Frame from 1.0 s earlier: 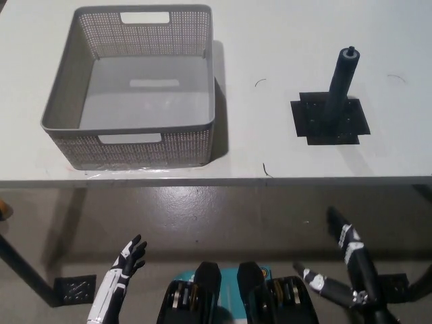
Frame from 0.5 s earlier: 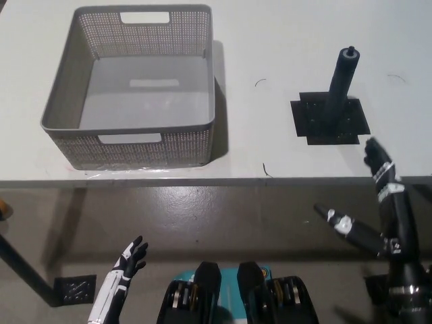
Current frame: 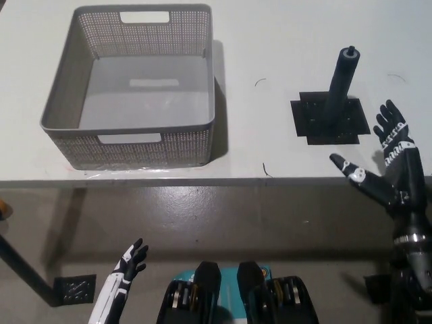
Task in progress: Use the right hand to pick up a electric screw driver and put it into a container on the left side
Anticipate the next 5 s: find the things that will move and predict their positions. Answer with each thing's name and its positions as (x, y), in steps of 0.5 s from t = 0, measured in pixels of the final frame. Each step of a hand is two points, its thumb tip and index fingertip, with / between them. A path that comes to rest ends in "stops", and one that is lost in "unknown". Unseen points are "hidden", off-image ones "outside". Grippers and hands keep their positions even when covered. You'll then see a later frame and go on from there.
black cylindrical electric screwdriver: (340, 88) (340, 88) (340, 88) (340, 88) (340, 88) (346, 91) (348, 94) (334, 45) (281, 7) (185, 1) (167, 53)
left hand: (146, 265)/(142, 239) (147, 266)/(143, 240) (149, 267)/(146, 242) (153, 269)/(149, 243) (157, 269)/(153, 244) (162, 263)/(158, 237) (164, 261)/(160, 236) (164, 262)/(160, 236) (163, 268)/(159, 242) (169, 272)/(166, 245) (172, 270)/(170, 244)
right hand: (331, 156)/(389, 101) (327, 135)/(376, 88) (329, 113)/(377, 77) (330, 99)/(367, 70) (313, 100)/(351, 76) (327, 79)/(337, 59) (331, 76)/(334, 60) (317, 20)/(322, 12) outside outside (146, 48)/(141, 30)

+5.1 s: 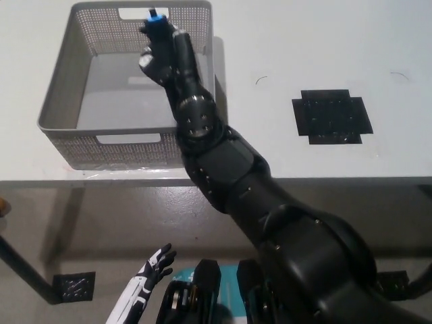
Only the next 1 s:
black cylindrical electric screwdriver: (167, 65) (179, 86) (142, 107)
right hand: (146, 48)/(141, 30) (161, 63)/(163, 45) (137, 74)/(171, 30)

